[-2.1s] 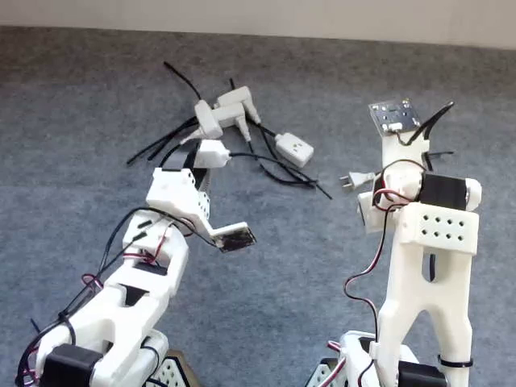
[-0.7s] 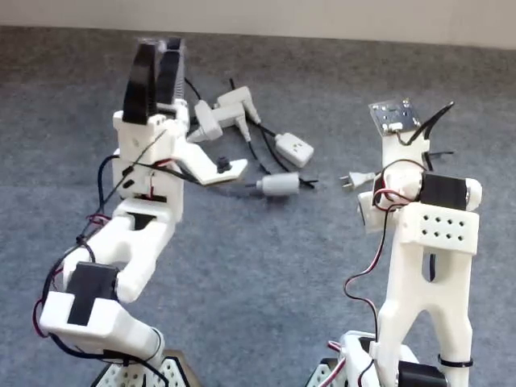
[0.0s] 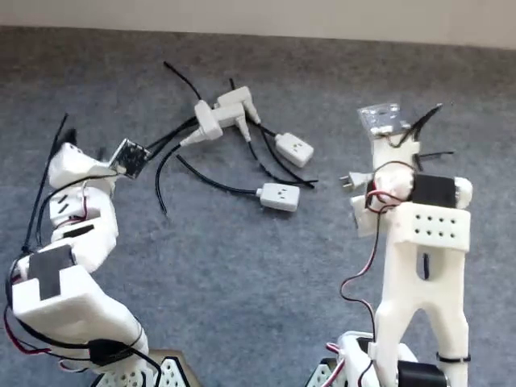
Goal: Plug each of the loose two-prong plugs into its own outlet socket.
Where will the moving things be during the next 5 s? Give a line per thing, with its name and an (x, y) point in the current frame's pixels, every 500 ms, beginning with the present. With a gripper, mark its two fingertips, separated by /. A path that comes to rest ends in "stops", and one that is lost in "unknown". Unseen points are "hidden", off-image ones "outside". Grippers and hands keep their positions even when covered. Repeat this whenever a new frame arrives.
white outlet socket with black cord: (279, 197) (279, 197) (279, 197) (280, 197) (280, 197) (278, 208) (278, 212) (279, 210) (278, 218) (277, 222) (277, 223)
left gripper: (72, 130)/(102, 148) (176, 153)/(187, 176) (239, 165)/(237, 193) (264, 174)/(264, 203) (282, 172)/(278, 203) (283, 188)/(276, 216) (282, 200)/(274, 222) (281, 205)/(273, 223) (274, 201)/(271, 222) (262, 193)/(261, 220) (263, 203)/(260, 223)
right gripper: (373, 218)/(391, 218) (371, 214)/(389, 215) (395, 218)/(413, 221) (395, 218)/(413, 221) (395, 218)/(413, 221) (399, 217)/(417, 221) stops

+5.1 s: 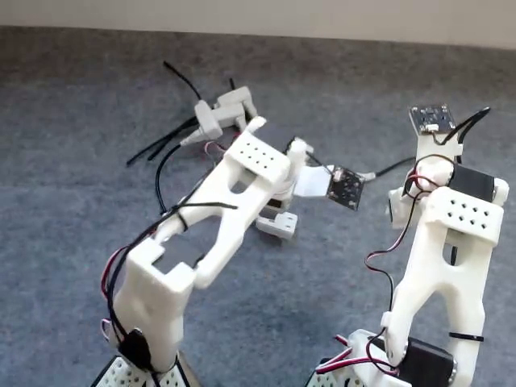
white outlet socket with black cord: (277, 223) (277, 225) (273, 235) (276, 231) hidden hidden hidden hidden (311, 225) (310, 230) (302, 235)
left gripper: (265, 207)/(263, 224) (270, 212)/(265, 226) (267, 220)/(263, 237) (270, 220)/(265, 237) (266, 212)/(267, 227) (256, 199)/(268, 209) (246, 186)/(268, 192) (269, 201)/(290, 208) (292, 216)/(311, 224) (300, 228)/(321, 238) (293, 233)/(315, 243)
right gripper: (401, 217)/(419, 221) (401, 217)/(419, 221) (401, 217)/(419, 221) (401, 217)/(419, 221) (395, 214)/(413, 216) (384, 209)/(403, 209) (373, 205)/(393, 202) (388, 216)/(409, 214) (403, 226)/(424, 227) (405, 230)/(426, 231) (399, 230)/(420, 229)

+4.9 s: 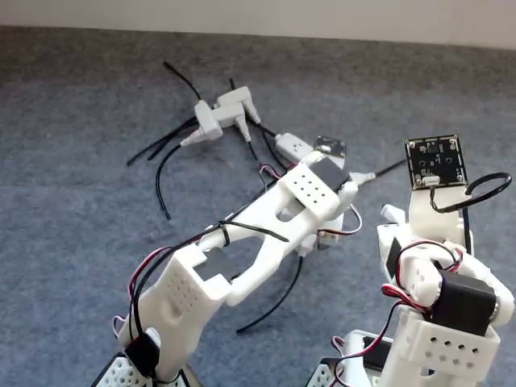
white outlet socket with black cord: (308, 238) (278, 222) (270, 216) stops
left gripper: (299, 236)/(322, 248) (268, 219)/(291, 227) (226, 197)/(251, 202) (131, 175)/(158, 176) (124, 194)/(152, 190) (118, 213)/(145, 205) (118, 220)/(146, 212) (122, 221)/(150, 214) (142, 223)/(170, 219) (185, 228)/(213, 229) (215, 235)/(243, 240)
right gripper: (399, 230)/(420, 229) (399, 230)/(420, 229) (389, 226)/(409, 225) (343, 211)/(361, 209) (316, 201)/(334, 199) (290, 191)/(307, 188) (279, 189)/(296, 186) (280, 193)/(297, 190) (287, 195)/(305, 192) (305, 191)/(322, 189) (318, 186)/(335, 185)

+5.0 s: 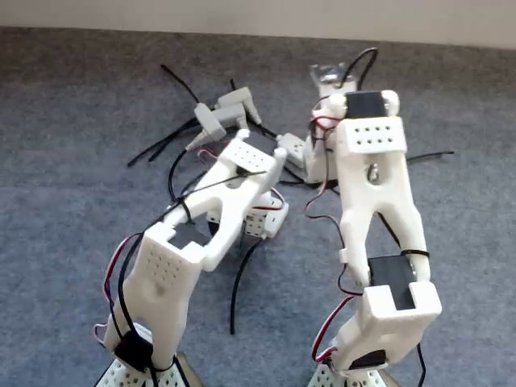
white outlet socket with black cord: (272, 219) (281, 236) (321, 232) (322, 231) (322, 231) (320, 229) (310, 223) (306, 222) (294, 219) (285, 216) (283, 215)
left gripper: (215, 235)/(243, 240) (243, 244)/(268, 256) (276, 249)/(300, 261) (262, 209)/(287, 220) (300, 226)/(321, 239) (291, 219)/(314, 232) (249, 204)/(275, 213) (285, 198)/(310, 209) (280, 211)/(304, 222) (272, 206)/(297, 218) (272, 222)/(300, 235)
right gripper: (318, 186)/(335, 185) (385, 159)/(403, 162) (403, 157)/(421, 161) (412, 159)/(430, 164) (444, 169)/(460, 175) (450, 170)/(466, 177) (450, 170)/(466, 177) (451, 171)/(467, 178) (456, 175)/(472, 181) stops

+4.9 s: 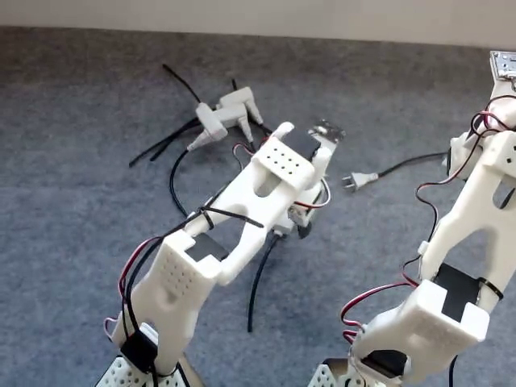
white outlet socket with black cord: (285, 216) (277, 213) (295, 213) (314, 217) (323, 218) (321, 217) (318, 216) stops
left gripper: (274, 223)/(302, 238) (264, 215)/(289, 225) (283, 220)/(307, 228) (303, 222)/(327, 230) (313, 219)/(337, 228) (288, 184)/(317, 192) (198, 191)/(233, 193) (102, 235)/(140, 228) (109, 251)/(143, 246) (107, 252)/(141, 247) (106, 253)/(138, 248)
right gripper: (456, 175)/(472, 181) (456, 175)/(472, 181) (456, 175)/(472, 181) (456, 175)/(472, 181) (458, 176)/(474, 183) (454, 174)/(470, 180) (404, 176)/(421, 176) (336, 184)/(352, 177) (312, 200)/(327, 192) (318, 202)/(333, 195) (324, 204)/(340, 197)

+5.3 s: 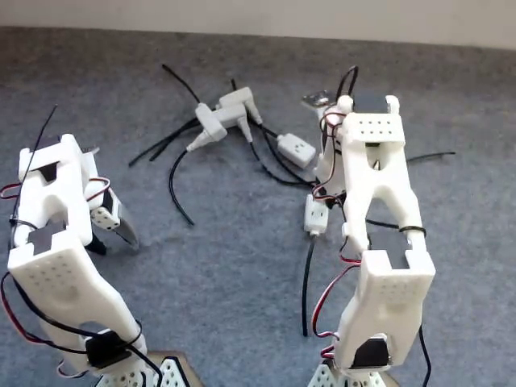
left gripper: (105, 253)/(137, 248) (105, 253)/(137, 248) (106, 251)/(138, 248) (130, 219)/(161, 220) (164, 193)/(197, 190) (193, 186)/(226, 185) (209, 190)/(238, 196) (204, 189)/(234, 193) (187, 190)/(219, 189) (171, 191)/(204, 185) (168, 191)/(202, 189)
right gripper: (328, 206)/(343, 198) (336, 192)/(352, 184) (340, 180)/(356, 171) (312, 192)/(330, 182) (286, 212)/(303, 201) (265, 230)/(280, 219) (254, 237)/(269, 224) (264, 228)/(279, 217) (291, 211)/(307, 202) (318, 194)/(334, 187) (329, 197)/(345, 190)

